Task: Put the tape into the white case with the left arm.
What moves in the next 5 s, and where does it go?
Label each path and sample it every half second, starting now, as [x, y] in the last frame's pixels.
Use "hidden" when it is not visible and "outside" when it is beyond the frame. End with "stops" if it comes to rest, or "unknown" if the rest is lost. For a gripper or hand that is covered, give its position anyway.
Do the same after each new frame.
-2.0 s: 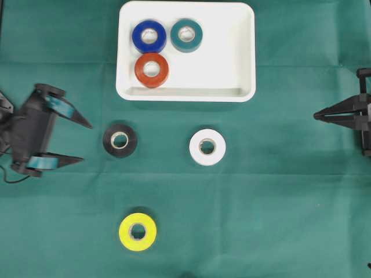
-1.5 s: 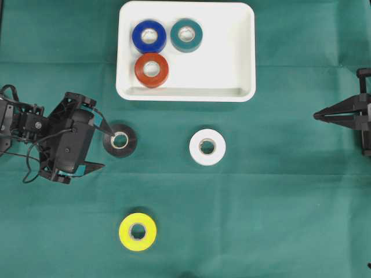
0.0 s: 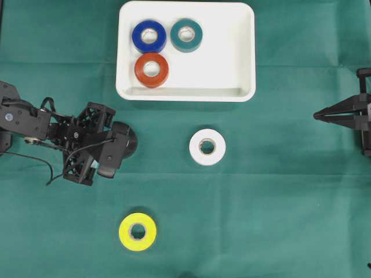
black tape roll: [121, 140] [124, 144] [121, 146] hidden hidden hidden hidden hidden [221, 37] [221, 38] [220, 45]
robot's left gripper: [113, 153] [116, 153] [112, 158] [120, 160] [177, 172] [199, 173] [209, 127] [218, 68] [222, 41] [222, 41] [214, 43]

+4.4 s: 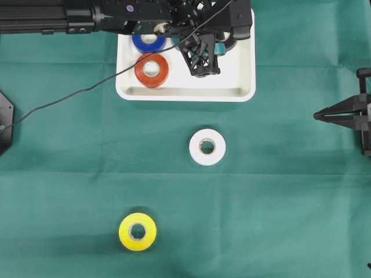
black tape roll: [221, 37] [220, 44] stops
robot's left gripper: [223, 41] [219, 42] [167, 52] [108, 66] [57, 79] [46, 97] [45, 120] [62, 129] [120, 141] [179, 152] [198, 158]

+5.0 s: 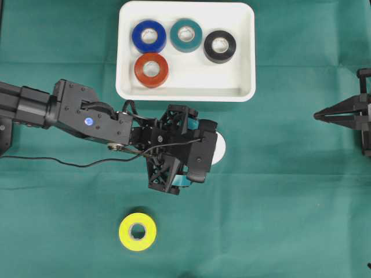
white tape roll: [208, 147] [208, 147] [208, 147] [208, 147] [207, 148] [209, 131] [213, 85] [215, 72] stops
robot's left gripper: [198, 158] [198, 161] [204, 159] [204, 158] [202, 165] [205, 152] [211, 92] [217, 77] [217, 77] [207, 83] [151, 93]

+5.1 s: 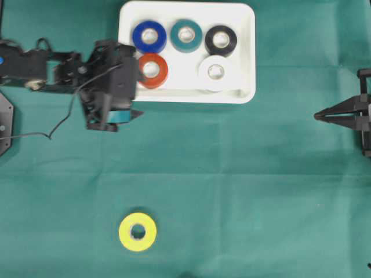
robot's left gripper: [139, 95] [93, 100] [72, 120] [63, 144] [83, 155] [120, 185] [135, 212] [140, 216] [145, 217] [146, 218] [150, 220]

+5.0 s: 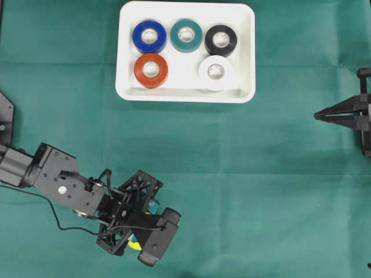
yellow tape roll: [140, 231] [149, 225] [167, 176] [184, 106] [184, 76] stops
robot's left gripper: [150, 221] [152, 225] [172, 164] [187, 84] [183, 56] [184, 55] [179, 57] [134, 70] [93, 80] [67, 88] [52, 104]

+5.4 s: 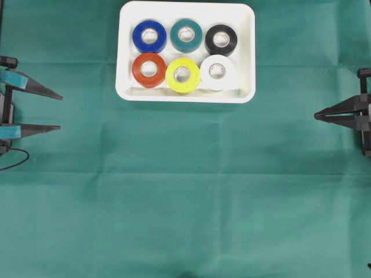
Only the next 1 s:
robot's left gripper: [48, 112] [46, 114] [36, 112]

